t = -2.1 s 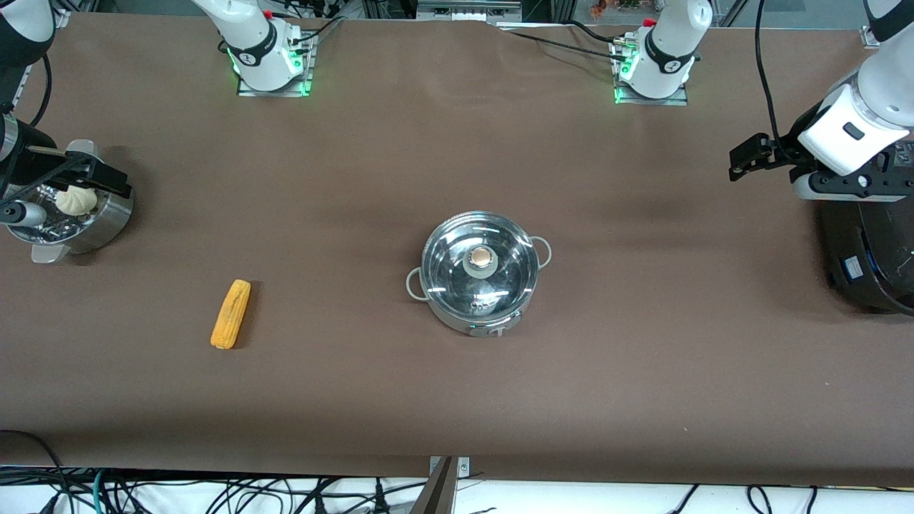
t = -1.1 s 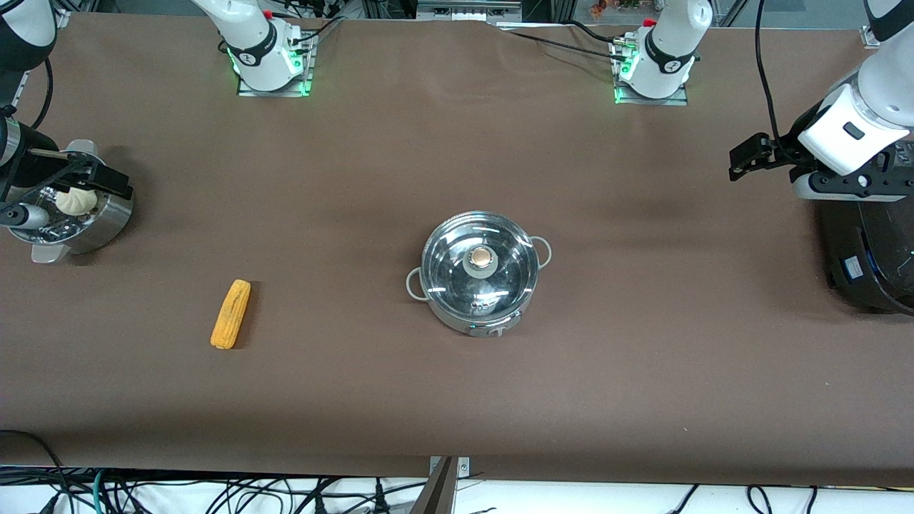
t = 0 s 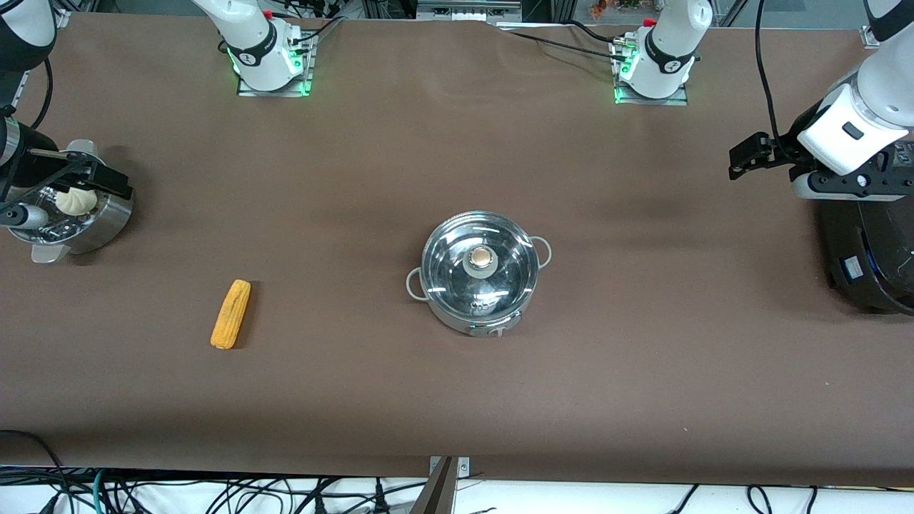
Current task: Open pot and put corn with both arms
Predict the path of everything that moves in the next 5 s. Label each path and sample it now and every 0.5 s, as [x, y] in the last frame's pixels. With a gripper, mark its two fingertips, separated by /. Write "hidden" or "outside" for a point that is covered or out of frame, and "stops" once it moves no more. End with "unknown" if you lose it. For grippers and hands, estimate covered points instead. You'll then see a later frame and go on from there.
glass pot lid with knob: [480, 266] [480, 266] [480, 266] [480, 266] [480, 266] [480, 266] [480, 266] [480, 266] [480, 266] [486, 265] [524, 259]
robot's left gripper: [732, 174]/[789, 176] [731, 173]/[788, 176] [678, 171]/[735, 181] [576, 190]/[628, 206] [474, 225]/[520, 239] [456, 246]/[499, 258] [459, 249]/[501, 260] [464, 251]/[495, 260] [469, 253]/[491, 259] [468, 253]/[491, 258] [514, 248]/[539, 250]
robot's right gripper: [71, 187]/[126, 194] [69, 195]/[124, 201] [100, 244]/[150, 250] [158, 290]/[200, 295] [188, 297]/[227, 301] [205, 301]/[241, 305] [210, 304]/[246, 308] [222, 306]/[240, 308] [222, 306]/[239, 308] [223, 311]/[235, 312] [206, 290]/[218, 290]

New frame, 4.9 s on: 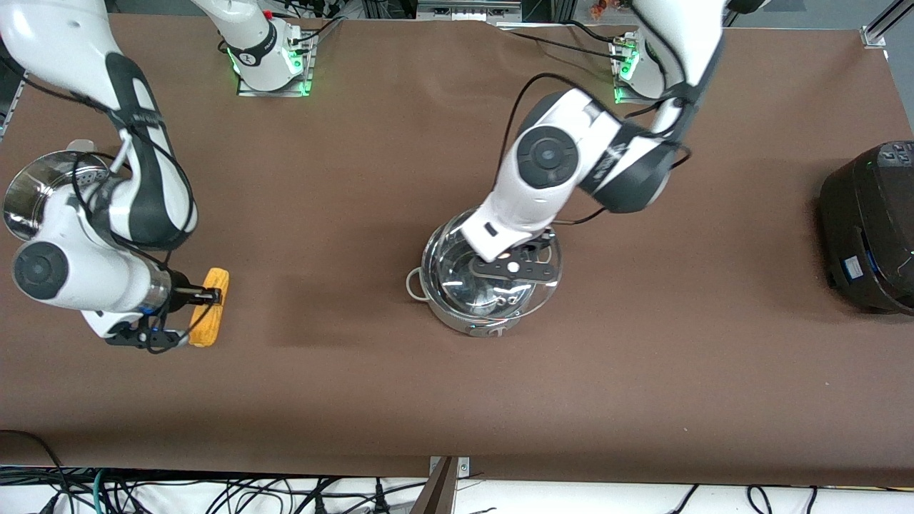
yellow corn cob: [208, 307] [256, 278] [335, 275] [413, 271] [485, 269] [483, 274] [496, 277] stops
glass pot lid with knob: [497, 263] [586, 250] [614, 258] [641, 266] [666, 273] [656, 273] stops
robot's left gripper: [489, 247]/[514, 250] [582, 232]/[610, 235] [668, 227]/[695, 232] [690, 251]/[713, 258] [666, 264]/[687, 271] [655, 262]/[676, 268] [664, 258]/[703, 270] [718, 219]/[769, 233] [750, 182]/[808, 196] [769, 177]/[828, 185] [761, 175]/[819, 183]
robot's right gripper: [205, 298]/[217, 298] [256, 268]/[269, 267] [376, 249]/[389, 247] [456, 257]/[468, 254] [477, 263]/[489, 260] [473, 267]/[489, 264] [455, 270]/[495, 263] [350, 268]/[398, 268] [187, 254]/[236, 264] [88, 218]/[143, 230] [67, 178]/[125, 192]

